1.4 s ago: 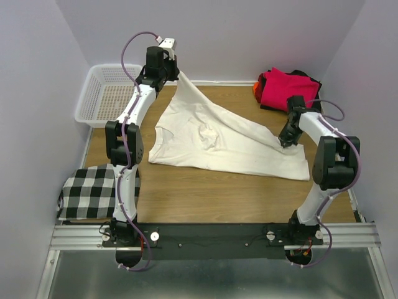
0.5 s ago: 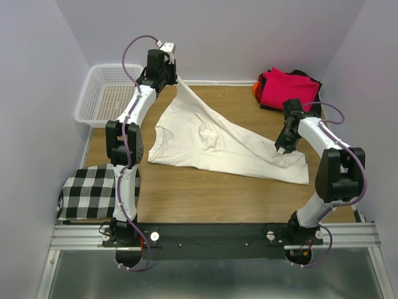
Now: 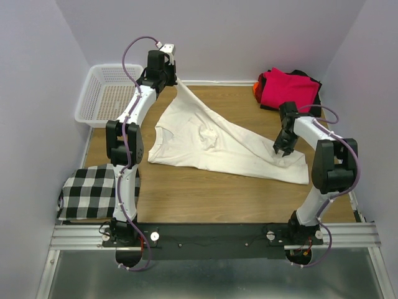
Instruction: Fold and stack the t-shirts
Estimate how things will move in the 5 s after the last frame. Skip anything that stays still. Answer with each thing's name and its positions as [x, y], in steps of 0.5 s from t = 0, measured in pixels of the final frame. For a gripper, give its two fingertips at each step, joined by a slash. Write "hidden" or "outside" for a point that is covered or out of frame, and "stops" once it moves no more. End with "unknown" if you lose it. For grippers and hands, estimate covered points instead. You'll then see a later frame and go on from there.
white t-shirt: [219, 142] [219, 142] [220, 142] [225, 137] [230, 134] [234, 131] [234, 132] [233, 135] [230, 143] stops
robot's left gripper: [175, 78]/[175, 78] [174, 78]/[174, 78] [174, 78]/[174, 78] [173, 72]/[173, 72] [175, 65]/[175, 65] [180, 68]/[180, 68] [180, 77]/[180, 77] [176, 80]/[176, 80] [171, 107]/[171, 107] [171, 120]/[171, 120] [170, 116]/[170, 116]
robot's right gripper: [278, 153]/[283, 155] [277, 154]/[277, 154] [280, 146]/[280, 146] [294, 118]/[294, 118] [306, 109]/[306, 109] [304, 103]/[304, 103] [303, 111]/[303, 111] [306, 120]/[306, 120] [302, 142]/[302, 142] [300, 150]/[300, 150] [302, 148]/[302, 148]

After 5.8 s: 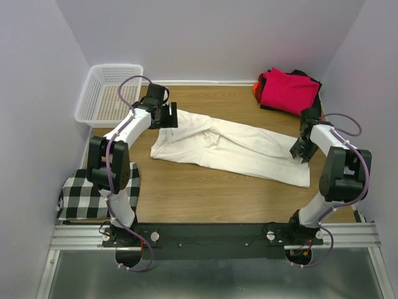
robot's left gripper: [161, 127]/[176, 126] [159, 128]/[177, 125] [188, 115]/[203, 116] [194, 117]/[203, 118] [195, 121]/[202, 122] [197, 121]/[197, 121] [196, 122]/[196, 122] [198, 126]/[198, 126] [195, 136]/[195, 136] [192, 141]/[204, 147] [184, 121]/[196, 122]
robot's right gripper: [296, 158]/[302, 162] [296, 155]/[303, 160] [293, 142]/[300, 147] [290, 141]/[297, 146] [290, 142]/[297, 146] [290, 143]/[296, 147] [289, 144]/[296, 149] [289, 146]/[296, 151] stops

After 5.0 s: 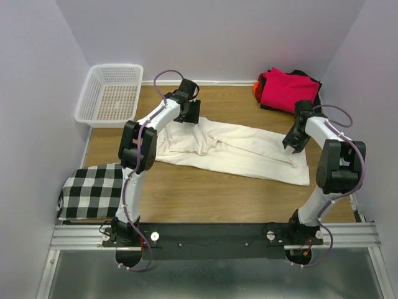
white t-shirt: [228, 147] [227, 144] [226, 138] [227, 130] [227, 130] [227, 130] [225, 129] [216, 126] [208, 123] [207, 122] [204, 126]
robot's left gripper: [183, 122]/[195, 123] [170, 122]/[182, 121] [168, 114]/[179, 111] [169, 108]/[180, 104] [180, 107]/[192, 106] [190, 126]/[202, 125] [186, 127]/[199, 125] [171, 116]/[184, 112] [169, 110]/[181, 106] [172, 102]/[183, 98] [172, 82]/[184, 79]
robot's right gripper: [287, 148]/[293, 152] [284, 152]/[290, 155] [285, 142]/[290, 146] [288, 126]/[294, 130] [294, 119]/[301, 122] [293, 121]/[300, 125] [292, 123]/[299, 126] [288, 128]/[295, 131] [267, 137]/[273, 139] [261, 144]/[268, 146] [253, 159]/[260, 160]

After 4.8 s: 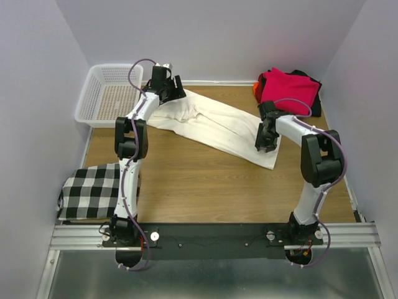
white t-shirt: [207, 123] [200, 131] [196, 142] [204, 155] [205, 155] [204, 152] [198, 141] [197, 142] [194, 146] [190, 151] [190, 152]
robot's left gripper: [173, 97]/[184, 94] [172, 72]/[185, 70] [176, 91]/[188, 89] [183, 106]/[197, 103] [174, 122]/[189, 119] [174, 116]/[188, 113] [170, 105]/[185, 99] [173, 91]/[189, 87] [169, 93]/[185, 89] [169, 106]/[186, 102] [171, 116]/[187, 114]
robot's right gripper: [259, 150]/[265, 152] [235, 171]/[241, 171] [215, 187]/[221, 186] [235, 206]/[241, 205] [232, 191]/[239, 190] [232, 182]/[239, 180] [231, 184]/[237, 182] [229, 186]/[234, 185] [221, 201]/[225, 200] [200, 211]/[205, 208] [197, 208]/[201, 205]

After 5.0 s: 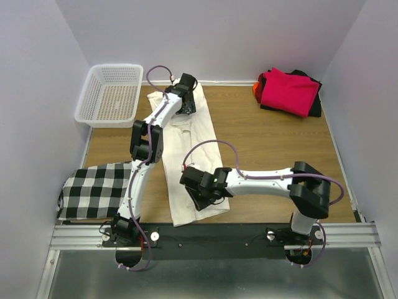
white t-shirt: [190, 152] [198, 151] [200, 150] stops
robot's left gripper: [171, 116]/[187, 114] [187, 112]/[204, 113] [191, 103]/[208, 105] [178, 113]/[197, 114] [170, 150]/[188, 152] [169, 160]/[187, 162] [170, 160]/[189, 162] [169, 157]/[188, 159] [163, 183]/[182, 183] [171, 193]/[180, 192] [175, 203]/[186, 202]
robot's right gripper: [197, 208]/[201, 205] [206, 196]/[212, 193] [216, 201]/[222, 199] [220, 205]/[225, 203] [224, 206]/[224, 206] [227, 208]/[227, 208] [233, 210]/[233, 210] [229, 212]/[239, 209] [225, 208]/[237, 206] stops

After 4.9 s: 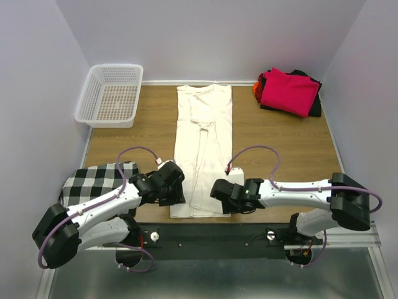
white t-shirt: [203, 151] [203, 151] [203, 151] [203, 151] [203, 151] [204, 151] [205, 153] [207, 156] [207, 150] [207, 139] [207, 132]
robot's left gripper: [174, 203]/[185, 201] [179, 203]/[190, 199] [174, 209]/[184, 203] [169, 214]/[180, 209] [170, 214]/[182, 209] [172, 215]/[184, 210] [180, 214]/[184, 213] [187, 218]/[187, 218] [192, 197]/[192, 197] [185, 162]/[185, 162] [183, 135]/[183, 135]
robot's right gripper: [225, 209]/[236, 207] [227, 209]/[237, 207] [229, 208]/[239, 205] [232, 210]/[242, 207] [231, 209]/[241, 206] [224, 208]/[234, 205] [227, 209]/[227, 209] [234, 213]/[234, 213] [234, 198]/[234, 198] [232, 175]/[232, 175] [230, 147]/[230, 147]

